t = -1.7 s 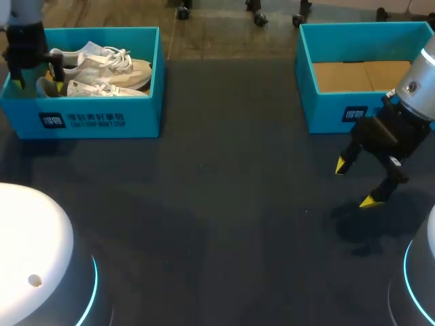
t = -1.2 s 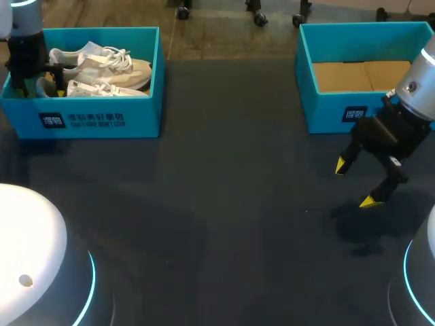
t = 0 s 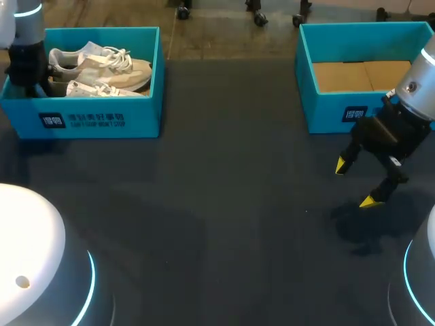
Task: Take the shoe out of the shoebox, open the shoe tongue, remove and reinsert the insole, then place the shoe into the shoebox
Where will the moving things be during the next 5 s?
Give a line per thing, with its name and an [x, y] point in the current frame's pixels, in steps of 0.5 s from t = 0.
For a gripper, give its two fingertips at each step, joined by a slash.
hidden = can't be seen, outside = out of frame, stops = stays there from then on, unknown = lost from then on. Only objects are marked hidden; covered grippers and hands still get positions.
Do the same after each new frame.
white sneaker with black logo: [90, 100] [90, 92] [91, 86] [91, 81] [90, 76] [83, 67] [76, 58] [72, 39] [89, 49] [109, 90] [143, 131]
robot's left gripper: [44, 104]/[38, 104] [42, 101]/[36, 101] [44, 89]/[39, 89] [41, 77]/[34, 77] [39, 84]/[33, 84] [31, 81]/[25, 81] [22, 63]/[16, 64] [17, 43]/[10, 43] [30, 55]/[23, 55] [49, 95]/[41, 95] [78, 134]/[70, 134]

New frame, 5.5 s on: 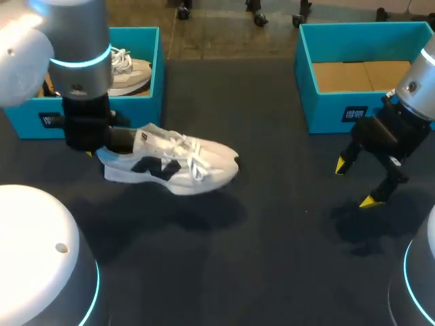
white sneaker with black logo: [169, 161] [172, 163] [195, 186] [218, 209] [235, 225] [244, 231] stops
robot's left gripper: [102, 155]/[95, 155] [104, 155]/[97, 154] [130, 177]/[123, 177] [151, 197]/[145, 196] [167, 209]/[160, 209] [181, 212]/[174, 211] [184, 215]/[175, 214] [202, 210]/[166, 209] [184, 185]/[145, 197] [161, 178]/[124, 197] [149, 176]/[119, 203]

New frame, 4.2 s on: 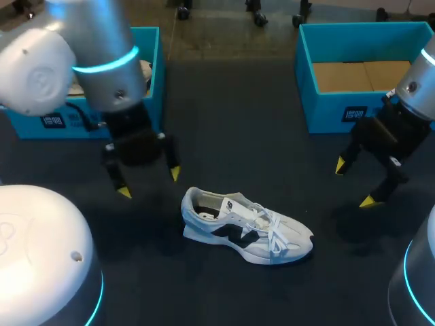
robot's left gripper: [170, 179]/[131, 195] [159, 176]/[124, 198] [142, 171]/[117, 200] [143, 180]/[121, 210] [133, 187]/[117, 219] [139, 191]/[126, 222] [146, 193]/[135, 223] [146, 196]/[134, 225] [145, 195]/[139, 223] [160, 193]/[153, 222] [172, 192]/[161, 220]

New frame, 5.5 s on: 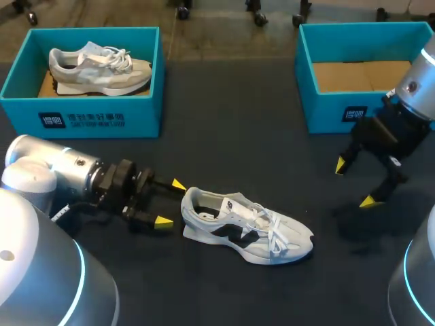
white sneaker with black logo: [245, 228] [245, 228] [245, 228] [245, 228] [246, 227] [240, 225] [234, 222] [237, 221] stops
robot's left gripper: [185, 194]/[174, 222] [195, 198]/[183, 226] [203, 199]/[191, 227] [210, 203]/[198, 231] [215, 206]/[205, 234] [205, 205]/[199, 232] [198, 206]/[195, 235] [202, 208]/[201, 236] stops
robot's right gripper: [362, 206]/[341, 176] [362, 206]/[341, 176] [362, 206]/[341, 176] [362, 206]/[341, 176] [362, 206]/[341, 176] [362, 206]/[341, 176] [362, 206]/[341, 176] [362, 206]/[341, 176] [362, 206]/[341, 176] [362, 206]/[341, 176] [321, 203]/[317, 177]

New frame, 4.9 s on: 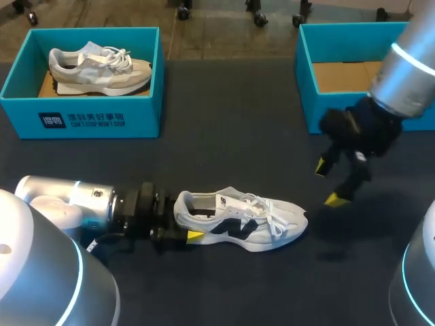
robot's right gripper: [327, 205]/[319, 177] [300, 196]/[312, 176] [258, 206]/[289, 191] [238, 208]/[278, 200] [222, 215]/[263, 203] [217, 208]/[254, 191] [214, 205]/[250, 190] [212, 208]/[248, 196] [210, 211]/[245, 200] [222, 211]/[258, 201] [234, 206]/[262, 200]

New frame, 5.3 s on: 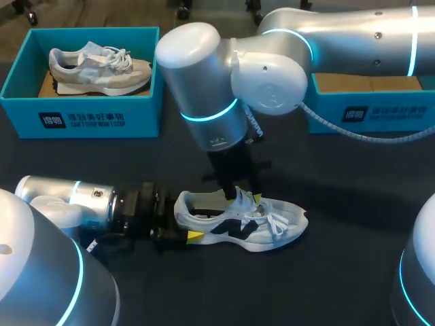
robot's right gripper: [241, 205]/[255, 202] [251, 204]/[253, 204] [271, 208]/[273, 208] [281, 211]/[283, 211] [290, 220]/[291, 220] [291, 222]/[299, 223] [285, 209]/[316, 207] [268, 184]/[297, 177] [250, 179]/[253, 176] [231, 178]/[231, 178] [223, 185]/[223, 185]

